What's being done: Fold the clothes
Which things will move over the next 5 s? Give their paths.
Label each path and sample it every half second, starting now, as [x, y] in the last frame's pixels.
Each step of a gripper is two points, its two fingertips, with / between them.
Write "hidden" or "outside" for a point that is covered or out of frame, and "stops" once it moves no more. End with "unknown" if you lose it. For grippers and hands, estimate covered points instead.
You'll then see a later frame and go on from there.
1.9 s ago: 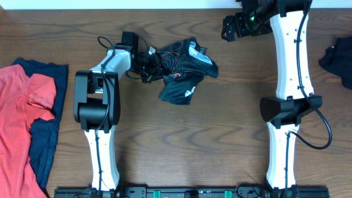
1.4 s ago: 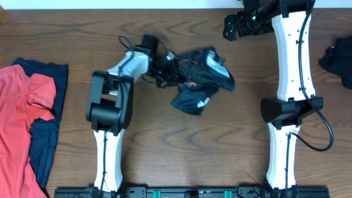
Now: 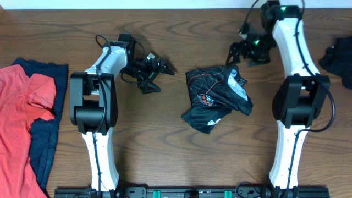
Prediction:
black patterned garment: [216, 97] [216, 97] [216, 97] [216, 97] [215, 97] [207, 98] [201, 99] [201, 97] [210, 87] [219, 80] [225, 77]
robot's right gripper: [228, 63]/[249, 64] [229, 71]/[248, 73] [229, 79]/[248, 83] [223, 80]/[238, 86] [216, 83]/[228, 90] [207, 87]/[217, 90] [207, 88]/[210, 89] [208, 88]/[208, 88] [221, 74]/[221, 74] [231, 63]/[231, 63] [239, 55]/[239, 55]

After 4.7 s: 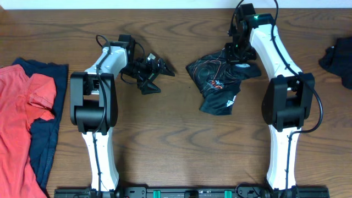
black patterned garment: [221, 79] [228, 75] [231, 73] [230, 74] [228, 73] [229, 73] [228, 73] [227, 77] [242, 73] [280, 49] [285, 54]
robot's right gripper: [233, 63]/[233, 63] [243, 50]/[243, 50] [245, 55]/[245, 55] [240, 68]/[240, 68] [236, 65]/[260, 68] [241, 57]/[264, 61] [229, 61]/[243, 62] [229, 65]/[229, 65] [242, 60]/[242, 60] [279, 29]/[279, 29] [292, 31]/[292, 31]

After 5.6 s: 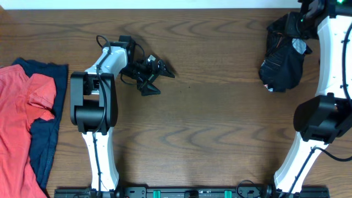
black patterned garment: [284, 55] [298, 59] [316, 68] [326, 78] [310, 73] [306, 67] [316, 63] [327, 71] [330, 77] stops
robot's left gripper: [163, 88]/[177, 74] [163, 87]/[176, 74] [163, 87]/[177, 74] [176, 85]/[190, 74] [180, 85]/[194, 74] [180, 85]/[194, 74] [184, 86]/[199, 76] stops
robot's right gripper: [292, 32]/[292, 32] [312, 36]/[312, 36] [329, 38]/[329, 38] outside [320, 61]/[320, 61] [316, 41]/[316, 41] [342, 36]/[342, 36] outside outside [316, 37]/[334, 51] [278, 54]/[281, 55]

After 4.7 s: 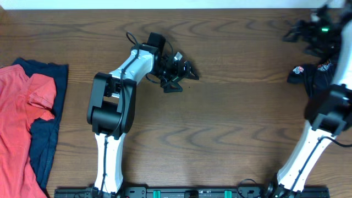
robot's left gripper: [186, 85]/[202, 76] [186, 85]/[201, 76] [164, 78]/[177, 65] [137, 76]/[154, 65] [100, 41]/[129, 34] [93, 50]/[124, 43] [75, 73]/[112, 67] [73, 107]/[111, 102] stops
robot's right gripper: [284, 38]/[303, 50] [281, 67]/[281, 67] [282, 67]/[286, 69] [289, 54]/[299, 58] [280, 52]/[289, 55] [282, 43]/[295, 44] [292, 73]/[307, 72] [290, 96]/[332, 93] stops

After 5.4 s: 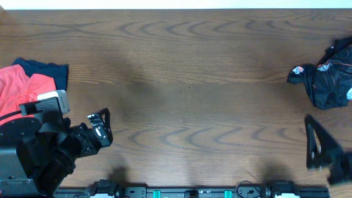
robot's left gripper: [73, 109]/[111, 104] [74, 108]/[111, 103] [74, 108]/[111, 103] [74, 108]/[111, 103] [74, 108]/[111, 103] [74, 108]/[111, 103] [74, 108]/[111, 103] [74, 108]/[111, 103] [74, 108]/[111, 103] [56, 81]/[101, 84] [88, 89]/[122, 92]
robot's right gripper: [308, 108]/outside [277, 122]/[317, 115] [251, 123]/[280, 115] [243, 124]/[270, 116] [239, 126]/[265, 117] [248, 122]/[276, 116] stops

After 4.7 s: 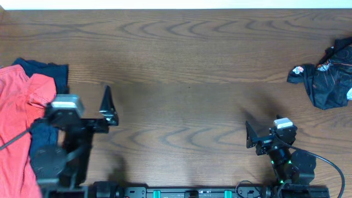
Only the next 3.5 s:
robot's left gripper: [70, 79]/[111, 83] [93, 95]/[126, 99] [91, 100]/[125, 105] [99, 104]/[130, 108] [104, 107]/[134, 111] stops

